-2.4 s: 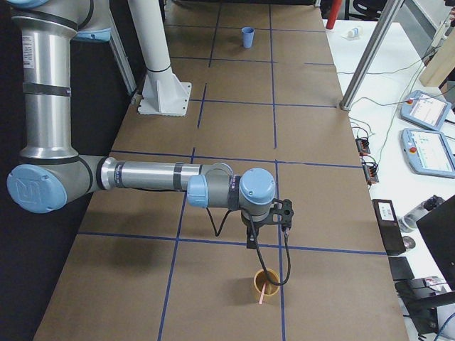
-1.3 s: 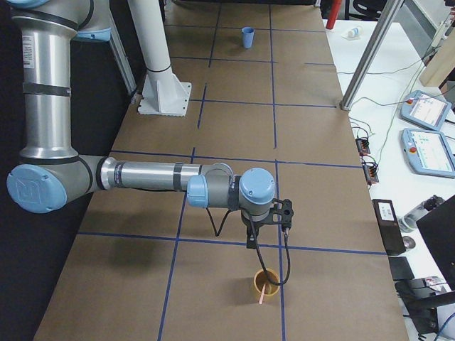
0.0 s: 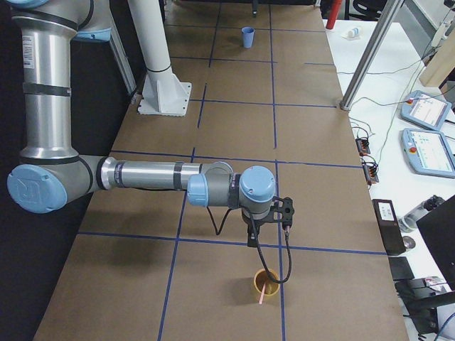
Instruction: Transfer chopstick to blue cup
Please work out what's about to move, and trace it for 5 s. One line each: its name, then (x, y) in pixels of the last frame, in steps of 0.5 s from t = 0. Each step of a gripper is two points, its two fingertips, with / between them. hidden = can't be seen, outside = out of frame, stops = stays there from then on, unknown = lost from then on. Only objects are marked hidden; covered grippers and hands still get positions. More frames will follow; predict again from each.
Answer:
blue cup: (247, 38) (247, 38) (247, 38) (247, 38) (247, 40) (249, 45) (250, 60) (249, 87) (248, 92) stops
robot's left gripper: (254, 14)/(254, 18) (249, 23)/(249, 28) (246, 29)/(246, 34) (246, 32)/(246, 34) (246, 31)/(246, 31) (251, 28)/(251, 28) (247, 56)/(247, 57) (247, 82)/(247, 83) (245, 87)/(246, 88) (245, 83)/(246, 86) (250, 60)/(254, 66)
robot's right gripper: (255, 215)/(253, 241) (255, 215)/(253, 241) (255, 215)/(253, 241) (255, 215)/(253, 241) (256, 212)/(254, 238) (259, 209)/(257, 235) (260, 208)/(258, 234) (260, 208)/(258, 233) (261, 207)/(259, 233) (260, 208)/(258, 234) (260, 211)/(260, 237)

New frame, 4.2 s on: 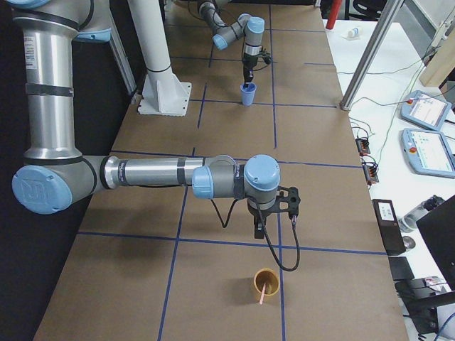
robot's left gripper: (245, 86)/(246, 88) (246, 76)/(248, 81) (251, 54)/(255, 59) (251, 47)/(255, 52) (250, 46)/(254, 51) (250, 45)/(254, 50) (249, 44)/(253, 49) stops
robot's right gripper: (261, 207)/(259, 233) (260, 208)/(259, 234) (259, 217)/(262, 244) (262, 238)/(269, 266) (263, 258)/(278, 285) (256, 272)/(272, 299) (248, 278)/(262, 306) (255, 284)/(261, 296) (260, 285)/(262, 288) (263, 282)/(265, 286) (258, 278)/(266, 292)

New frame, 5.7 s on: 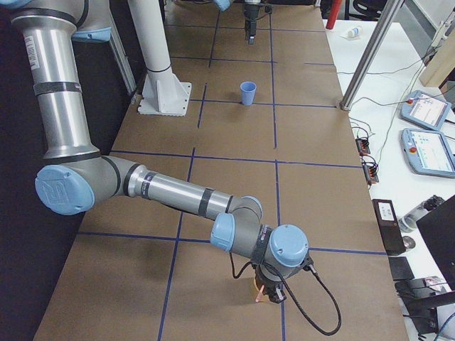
pink chopstick: (261, 292) (261, 292) (260, 292) (260, 291) (262, 282) (264, 273) (269, 239) (275, 194) (282, 149) (269, 112) (244, 80)
robot's left gripper: (248, 41)/(251, 45) (248, 41)/(251, 45) (248, 41)/(251, 45) (247, 41)/(250, 45) (247, 41)/(250, 44) (247, 41)/(250, 44) (247, 40)/(250, 44) (249, 36)/(251, 40) (259, 22)/(258, 27) (260, 8)/(257, 14) (262, 1)/(259, 7)
robot's right gripper: (258, 278)/(266, 292) (254, 282)/(262, 296) (250, 286)/(257, 300) (252, 292)/(253, 294) (257, 286)/(258, 289) (256, 272)/(257, 274) (237, 260)/(239, 263) (243, 218)/(244, 221) (273, 139)/(273, 141) (256, 86)/(256, 87) (235, 69)/(234, 71)

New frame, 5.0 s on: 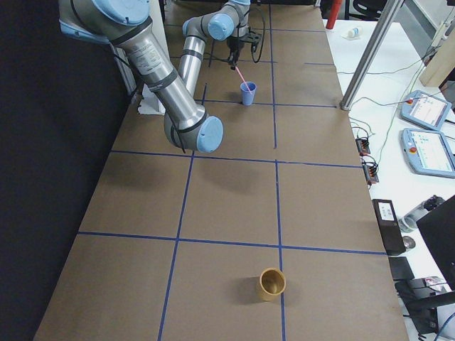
pink chopstick: (242, 78) (242, 76) (241, 74) (239, 76) (238, 78) (244, 79) (250, 80) (254, 80) stops
robot's right gripper: (234, 69)/(234, 70) (229, 65)/(228, 66) (232, 63)/(231, 64) (230, 65)/(230, 66) (232, 61)/(230, 68) (240, 61)/(236, 74) (261, 78)/(257, 92) (272, 115)/(272, 130) (271, 161)/(275, 183) (256, 207)/(260, 232) (251, 222)/(253, 248)

